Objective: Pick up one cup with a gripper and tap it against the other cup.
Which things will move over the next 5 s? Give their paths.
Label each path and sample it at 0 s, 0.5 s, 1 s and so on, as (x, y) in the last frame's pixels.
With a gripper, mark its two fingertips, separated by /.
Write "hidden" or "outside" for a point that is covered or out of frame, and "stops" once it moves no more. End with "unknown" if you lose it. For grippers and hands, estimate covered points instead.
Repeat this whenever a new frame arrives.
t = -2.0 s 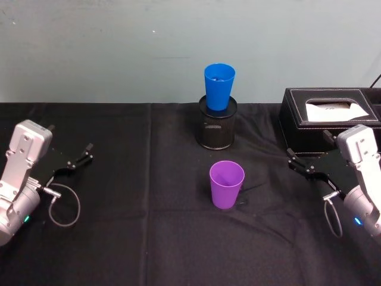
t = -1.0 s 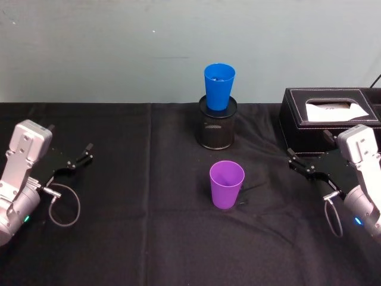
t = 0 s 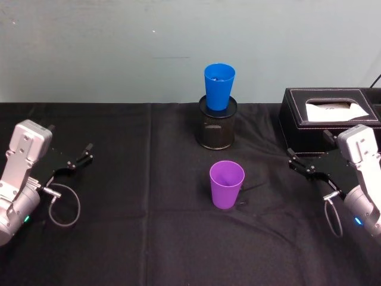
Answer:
purple plastic cup: (226, 184) (226, 184) (226, 184) (226, 184) (226, 184) (226, 183) (227, 179) (228, 170) (225, 127) (223, 119) (224, 119)
robot's right gripper: (290, 152)/(324, 134) (290, 152)/(324, 134) (289, 167)/(321, 148) (243, 200)/(269, 176) (216, 195)/(240, 171) (207, 188)/(230, 164) (209, 185)/(229, 166) (211, 171)/(229, 154) (208, 125)/(227, 110) (206, 117)/(225, 101) (207, 117)/(226, 101)

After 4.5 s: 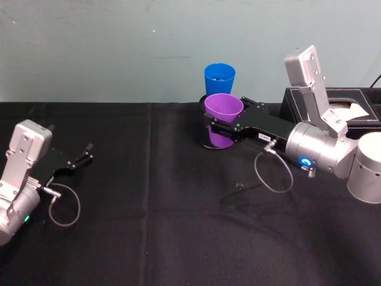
purple plastic cup: (223, 119) (224, 119) (224, 119) (224, 119) (224, 119) (224, 119) (224, 118) (223, 116) (224, 106) (225, 96) (224, 87)
robot's right gripper: (206, 117)/(225, 101) (207, 117)/(226, 101) (207, 116)/(226, 101) (207, 117)/(226, 101) (207, 117)/(226, 101) (207, 117)/(226, 101) (207, 117)/(226, 101) (206, 115)/(225, 100) (210, 105)/(230, 91) (209, 91)/(229, 80) (208, 83)/(228, 72)

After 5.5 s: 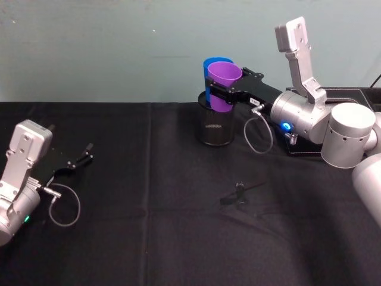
purple plastic cup: (223, 86) (223, 86) (223, 86) (223, 86) (223, 86) (223, 86) (223, 86) (223, 86) (224, 89) (227, 120) (227, 153)
robot's right gripper: (207, 81)/(228, 70) (207, 81)/(227, 71) (207, 81)/(227, 70) (207, 81)/(227, 70) (207, 81)/(227, 70) (207, 81)/(227, 70) (207, 81)/(227, 70) (207, 81)/(227, 70) (208, 85)/(228, 74) (209, 113)/(230, 100) (211, 156)/(232, 140)

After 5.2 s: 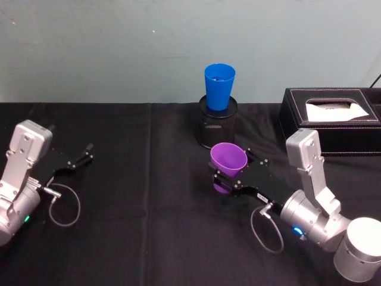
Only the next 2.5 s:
purple plastic cup: (227, 167) (224, 174) (223, 179) stops
robot's right gripper: (210, 165)/(231, 149) (207, 175)/(227, 159) (206, 176)/(229, 158) (204, 176)/(231, 154) (216, 135)/(248, 114) (265, 131)/(300, 122)

